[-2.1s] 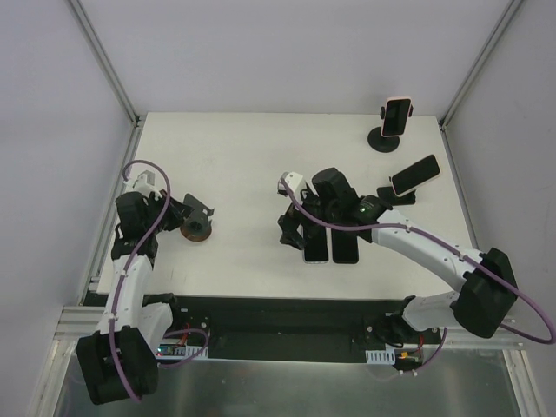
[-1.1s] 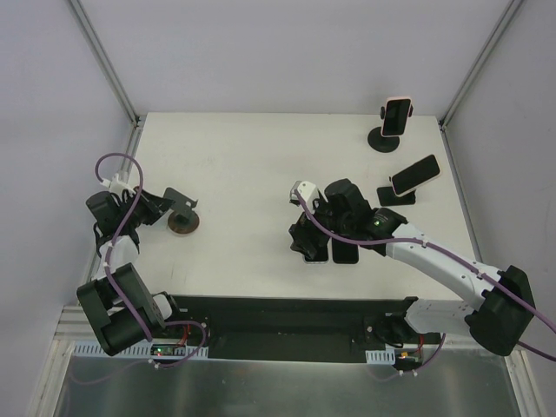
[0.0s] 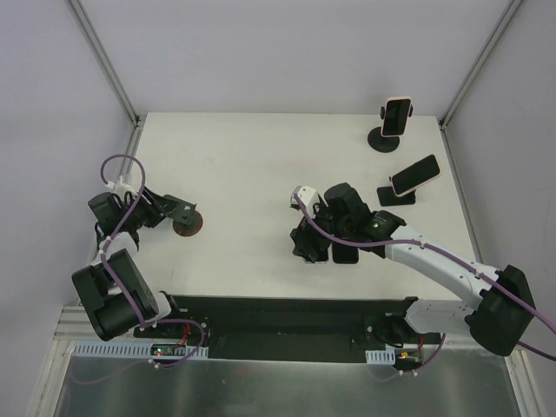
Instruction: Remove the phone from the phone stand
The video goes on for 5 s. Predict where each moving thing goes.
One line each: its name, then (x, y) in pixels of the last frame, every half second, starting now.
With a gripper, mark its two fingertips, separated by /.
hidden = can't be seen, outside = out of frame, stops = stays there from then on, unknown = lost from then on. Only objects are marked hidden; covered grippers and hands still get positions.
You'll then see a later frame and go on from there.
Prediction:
robot's left gripper: (173, 205)/(178, 200) (157, 207)/(175, 192) (160, 183)/(191, 180) (189, 218)/(218, 223) (196, 212)/(224, 219) (199, 212)/(226, 220) stops
robot's right gripper: (294, 252)/(307, 227) (305, 232)/(325, 210) (379, 181)/(412, 189) (422, 161)/(447, 181) (419, 158)/(440, 177) (419, 154)/(437, 174) (420, 159)/(437, 179) (417, 152)/(438, 171) (428, 164)/(452, 183) (426, 159)/(443, 170) (429, 163)/(431, 164)

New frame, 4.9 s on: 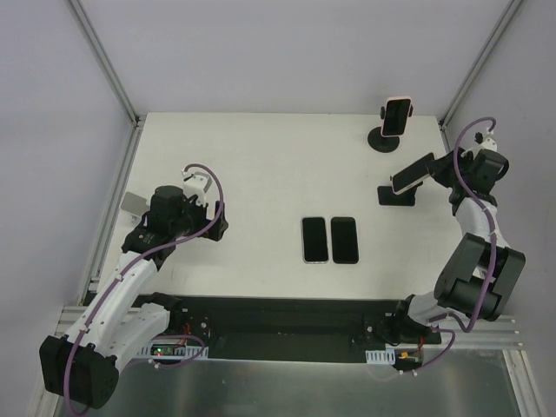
phone in cream case: (414, 174) (385, 169) (352, 165) (304, 185) (301, 188) (297, 187) (292, 180) stops
robot's left gripper: (201, 213)/(228, 223) (209, 206)/(235, 216) (232, 179)/(253, 196) (272, 189)/(281, 209) (295, 203)/(296, 213) (294, 207)/(294, 208) (287, 199)/(288, 200) stops
robot's right gripper: (430, 163)/(432, 165) (431, 161)/(433, 162) (375, 145)/(376, 144) (312, 167)/(313, 166) (308, 169)/(308, 168) (307, 171)/(309, 155) (300, 162)/(321, 158) (287, 168)/(312, 169) (283, 171)/(308, 173) (282, 171)/(308, 174) (278, 173)/(304, 176)

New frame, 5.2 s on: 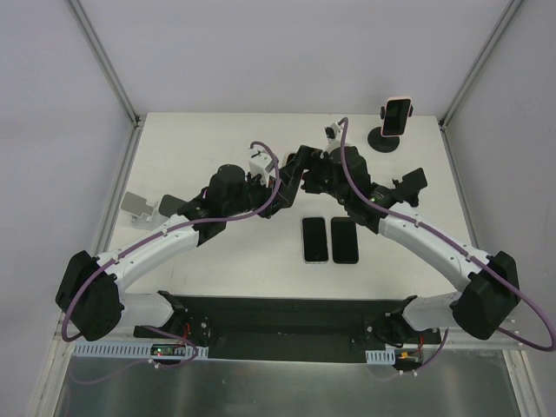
phone in cream case: (289, 180) (292, 182) (325, 200) (352, 218) (368, 232) (375, 238) stops
black folding phone stand: (403, 189) (403, 189) (403, 189) (403, 189) (403, 189) (403, 189) (403, 189) (403, 189) (403, 189) (403, 188) (394, 179)
robot's left gripper: (287, 199)/(288, 200) (288, 199)/(290, 199) (272, 185)/(293, 197) (206, 177)/(235, 183) (200, 180)/(229, 188) (200, 180)/(229, 188) (201, 180)/(229, 188) (202, 180)/(230, 188) (203, 180)/(231, 189) (203, 179)/(231, 188) (208, 180)/(235, 191)
robot's right gripper: (278, 172)/(301, 175) (276, 175)/(297, 177) (302, 194)/(325, 193) (359, 224)/(382, 228) (362, 233)/(385, 234) (363, 236)/(386, 237) (362, 236)/(388, 236) (370, 211)/(400, 215) (406, 191)/(430, 207) (406, 179)/(419, 190) (403, 175)/(403, 175)

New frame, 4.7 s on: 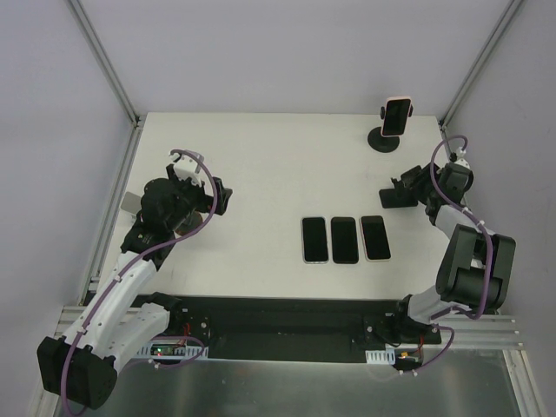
black folding phone stand: (402, 188) (390, 175) (326, 174) (287, 203) (284, 222) (284, 229) (264, 229) (248, 227) (234, 215) (226, 212) (224, 212)
robot's left gripper: (203, 179)/(231, 188) (213, 182)/(239, 195) (236, 172)/(253, 195) (265, 190)/(272, 211) (271, 200)/(273, 215) (274, 209)/(275, 213) (265, 209)/(266, 212) (242, 204)/(245, 205) (220, 202)/(223, 202) (208, 201)/(211, 200) (209, 203)/(212, 203)
robot's right gripper: (406, 179)/(413, 185) (395, 168)/(395, 168) (326, 161)/(326, 161) (284, 199)/(284, 199) (280, 217)/(280, 217) (281, 223)/(281, 223) (278, 227)/(278, 212) (276, 220)/(282, 201) (298, 202)/(317, 188) (307, 193)/(329, 182) (310, 194)/(332, 184)

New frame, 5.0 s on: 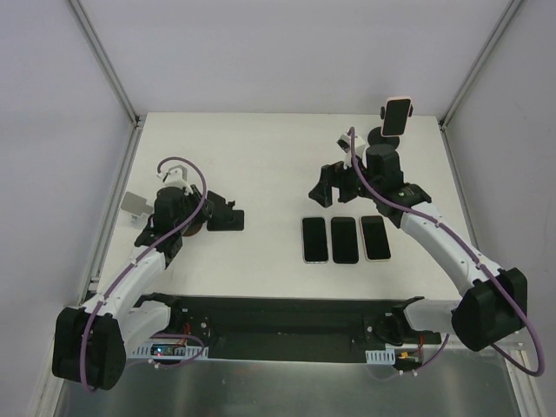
black clamp stand with round base: (387, 129) (387, 129) (387, 129) (387, 129) (387, 129) (387, 129) (387, 129) (375, 136) (317, 164) (288, 215) (275, 240)
phone in pink case: (396, 116) (396, 116) (396, 116) (396, 116) (396, 116) (396, 116) (396, 116) (383, 123) (329, 152) (299, 203) (286, 228)
robot's left gripper: (209, 203)/(212, 202) (208, 206)/(211, 205) (204, 208)/(214, 206) (182, 190)/(212, 190) (180, 208)/(210, 210) (181, 206)/(211, 207) (182, 203)/(212, 204) (183, 201)/(213, 203) (196, 195)/(224, 203) (202, 190)/(228, 206) (215, 197)/(236, 221)
robot's right gripper: (310, 194)/(332, 184) (311, 193)/(334, 183) (321, 188)/(345, 178) (377, 144)/(411, 143) (389, 124)/(419, 123) (386, 97)/(414, 93) (382, 98)/(409, 95) (382, 99)/(404, 96) (320, 130)/(337, 119) (277, 194)/(286, 175) (264, 234)/(267, 210)

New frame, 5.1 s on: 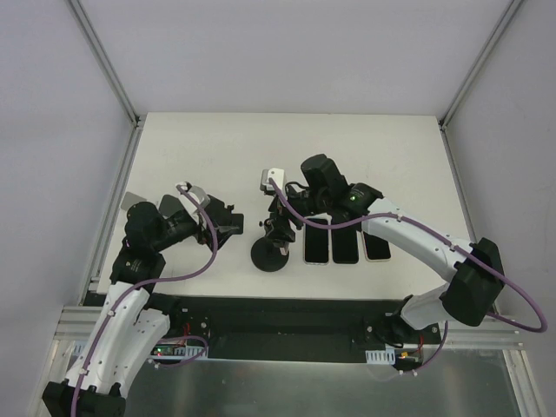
black clamp stand with round base: (272, 246) (273, 248) (273, 248) (273, 248) (273, 247) (272, 240) (272, 235) (272, 234) (273, 235) stops
phone in pink case: (283, 235) (285, 236) (285, 236) (285, 236) (285, 233) (284, 221) (284, 214) stops
robot's left gripper: (219, 199)/(238, 225) (240, 215)/(249, 245) (265, 217)/(268, 246) (277, 222)/(277, 244) (283, 233)/(283, 239) (278, 222)/(281, 228) (275, 216)/(279, 220) stops
robot's right gripper: (265, 236)/(269, 211) (269, 246)/(271, 214) (292, 205)/(311, 179) (327, 192)/(356, 182) (327, 192)/(356, 183) (307, 197)/(334, 182) (287, 206)/(309, 188) (280, 210)/(293, 198) (277, 203)/(286, 196) (278, 200)/(280, 198) (284, 203)/(286, 202)

